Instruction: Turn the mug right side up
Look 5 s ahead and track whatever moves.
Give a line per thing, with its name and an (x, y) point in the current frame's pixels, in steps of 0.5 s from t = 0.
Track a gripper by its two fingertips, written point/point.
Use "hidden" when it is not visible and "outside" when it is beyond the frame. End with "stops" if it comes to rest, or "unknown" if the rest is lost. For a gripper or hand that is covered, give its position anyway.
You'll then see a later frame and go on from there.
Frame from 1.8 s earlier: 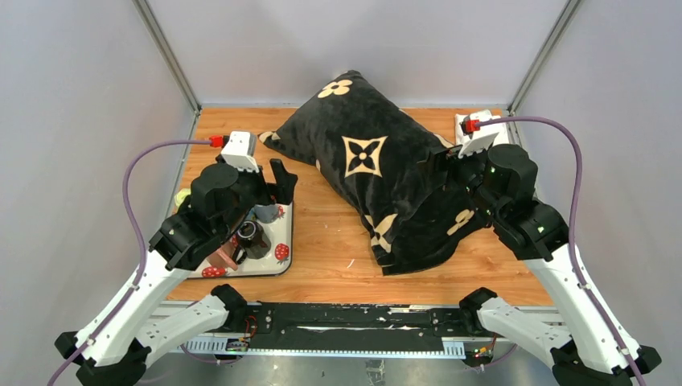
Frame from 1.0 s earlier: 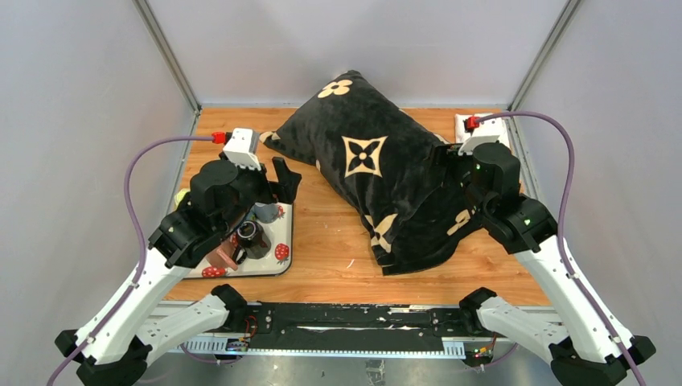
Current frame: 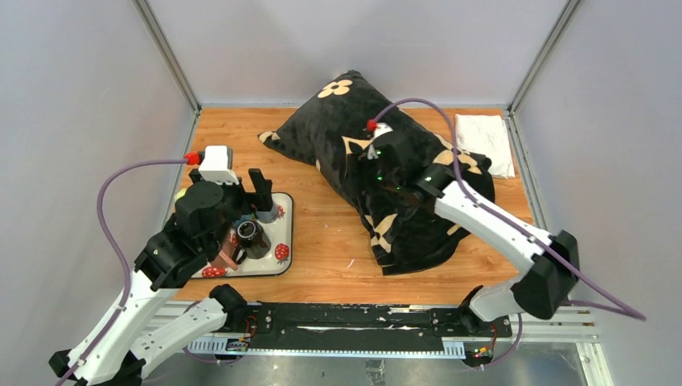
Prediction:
strawberry-pattern tray: (231, 236) (231, 236) (231, 236) (231, 236) (231, 236) (241, 237) (270, 240) (294, 241) stops
salmon floral mug: (221, 252) (221, 252) (221, 252) (221, 252) (221, 252) (229, 252) (258, 255) (285, 255) stops
black mug: (253, 239) (253, 239) (253, 239) (253, 239) (253, 239) (262, 240) (292, 242) (319, 241) stops
pink mug: hidden hidden hidden hidden hidden hidden (237, 251) (250, 252) stops
pale pink faceted mug: hidden hidden hidden hidden hidden hidden (259, 228) (272, 228) stops
yellow-green mug: (189, 206) (189, 206) (189, 206) (189, 206) (189, 206) hidden hidden (248, 214) (249, 214) hidden hidden
teal blue mug: (240, 213) (240, 213) (240, 213) (240, 213) (240, 213) (249, 214) (276, 216) (300, 216) stops
small grey-blue mug: (265, 208) (265, 208) (265, 208) (265, 208) (265, 208) (274, 208) (301, 209) (324, 208) stops
robot's left gripper: (233, 180)/(270, 179) (228, 185)/(264, 184) (228, 190)/(265, 190) (227, 192)/(263, 191) (230, 192)/(266, 191) (225, 194)/(260, 192) (232, 194)/(267, 192) (240, 195)/(275, 194) (243, 196)/(278, 195) (237, 209)/(273, 207) (239, 218)/(274, 214)
robot's right gripper: (342, 187)/(367, 182) (302, 212)/(319, 211) (292, 227)/(307, 227) (285, 231)/(294, 232) (289, 232)/(292, 232) (295, 230)/(295, 230) (330, 233)/(330, 233) (356, 229)/(356, 229) (360, 219)/(365, 219) (358, 215)/(365, 213) (340, 231)/(348, 226)

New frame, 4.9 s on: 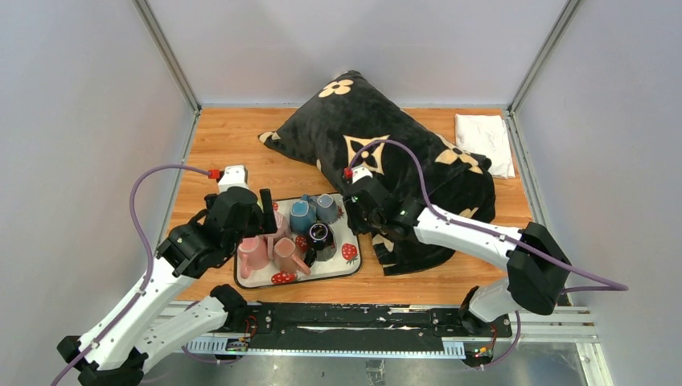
salmon floral mug: (287, 255) (287, 255) (287, 255) (287, 255) (287, 255) (287, 255) (287, 255) (287, 255) (286, 255) (285, 251) (304, 217)
robot's left gripper: (238, 217)/(273, 214) (235, 215)/(270, 209) (216, 208)/(250, 198) (216, 208)/(250, 198) (216, 208)/(250, 198) (216, 208)/(250, 198) (216, 208)/(250, 198) (216, 206)/(251, 196) (218, 202)/(252, 192) (220, 198)/(254, 187) (224, 171)/(257, 162)
robot's right gripper: (349, 224)/(356, 220) (315, 252)/(322, 244) (291, 264)/(298, 255) (292, 261)/(298, 252) (294, 261)/(300, 254) (295, 261)/(300, 255) (296, 261)/(299, 258) (296, 261)/(299, 258) (296, 263)/(299, 260) (298, 260)/(300, 257) (312, 218)/(315, 216)

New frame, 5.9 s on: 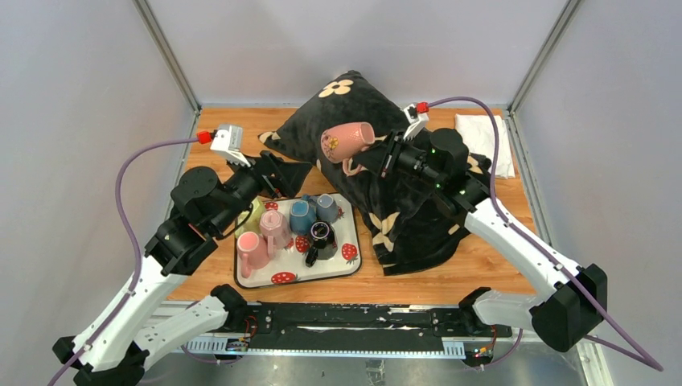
salmon floral mug: (347, 143) (349, 124) (351, 112) (353, 104) (354, 105) (355, 108) (359, 108) (361, 110) (360, 114) (344, 125) (313, 138)
robot's left gripper: (283, 159)/(311, 163) (313, 163)/(334, 169) (335, 154)/(349, 162) (342, 145)/(352, 154) (349, 140)/(355, 148) (355, 134)/(358, 139) (357, 133)/(359, 135) (358, 134)/(359, 136) (356, 140)/(357, 141) (341, 146)/(344, 148) (304, 160)/(308, 161)
robot's right gripper: (354, 155)/(357, 155) (356, 139)/(358, 139) (360, 130)/(361, 129) (362, 124)/(362, 123) (363, 126)/(363, 125) (364, 130)/(363, 128) (365, 131)/(365, 129) (366, 132)/(365, 130) (369, 139)/(370, 134) (375, 159)/(379, 154) (375, 167)/(381, 163)

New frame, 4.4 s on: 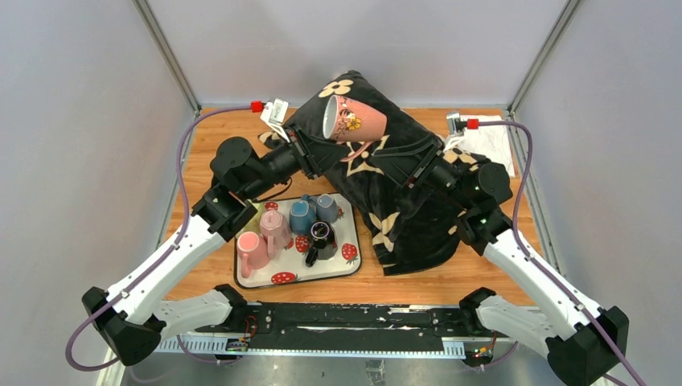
salmon floral mug: (355, 121) (317, 136) (302, 143) (271, 128) (244, 118) (240, 127) stops
robot's left gripper: (347, 145)/(349, 147) (311, 158)/(315, 159) (294, 164)/(299, 165) (267, 145)/(271, 145) (245, 135)/(249, 133) (244, 146)/(248, 144) (240, 140)/(244, 138) (240, 140)/(244, 139) (238, 145)/(242, 144) (241, 141)/(245, 141) (236, 141)/(248, 138)
robot's right gripper: (372, 155)/(376, 150) (375, 166)/(382, 162) (374, 172)/(381, 168) (373, 181)/(381, 178) (376, 191)/(385, 188) (379, 195)/(388, 192) (379, 195)/(388, 192) (379, 197)/(388, 194) (380, 201)/(390, 198) stops

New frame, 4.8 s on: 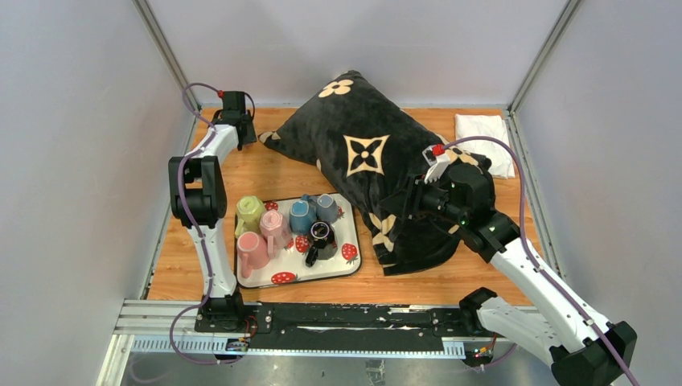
robot's left gripper: (237, 142)/(249, 140) (229, 135)/(243, 131) (242, 147)/(257, 143) (241, 160)/(257, 157) (237, 180)/(253, 178) (236, 190)/(252, 188) (232, 190)/(249, 188) stops
robot's right gripper: (382, 202)/(392, 199) (385, 199)/(396, 197) (382, 190)/(396, 190) (355, 197)/(374, 195) (320, 218)/(342, 216) (315, 237)/(337, 236) (312, 244)/(333, 243) (315, 245)/(333, 244) (324, 244)/(332, 244) (332, 247)/(340, 247) (329, 240)/(339, 239)

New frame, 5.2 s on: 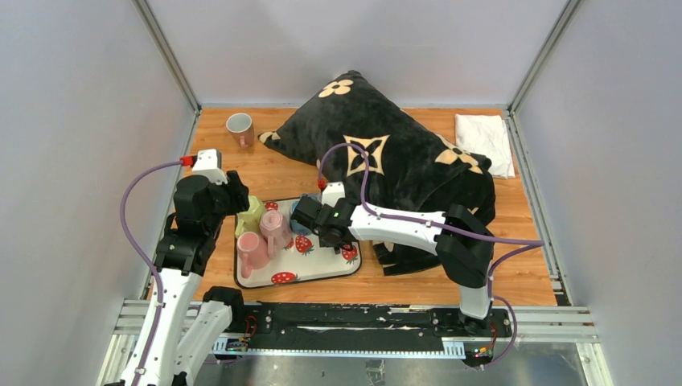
black mug: (332, 231) (332, 231) (335, 231) (336, 232) (337, 232) (339, 217) (342, 192) (344, 143) (338, 109) (334, 90) (328, 87)
robot's left gripper: (229, 189)/(247, 187) (229, 189)/(247, 187) (231, 190)/(249, 188) (237, 188)/(254, 186) (246, 183)/(263, 181) (256, 176)/(273, 175) (266, 171)/(281, 172) (280, 159)/(292, 162) (293, 144)/(302, 148) (300, 129)/(304, 136) (307, 127)/(310, 135)
robot's right gripper: (330, 238)/(339, 237) (333, 237)/(337, 236) (336, 237)/(340, 235) (345, 241)/(349, 240) (344, 244)/(347, 243) (344, 231)/(348, 230) (352, 206)/(355, 204) (350, 158)/(353, 157) (342, 127)/(344, 126) (339, 112)/(339, 111) (333, 111)/(333, 110)

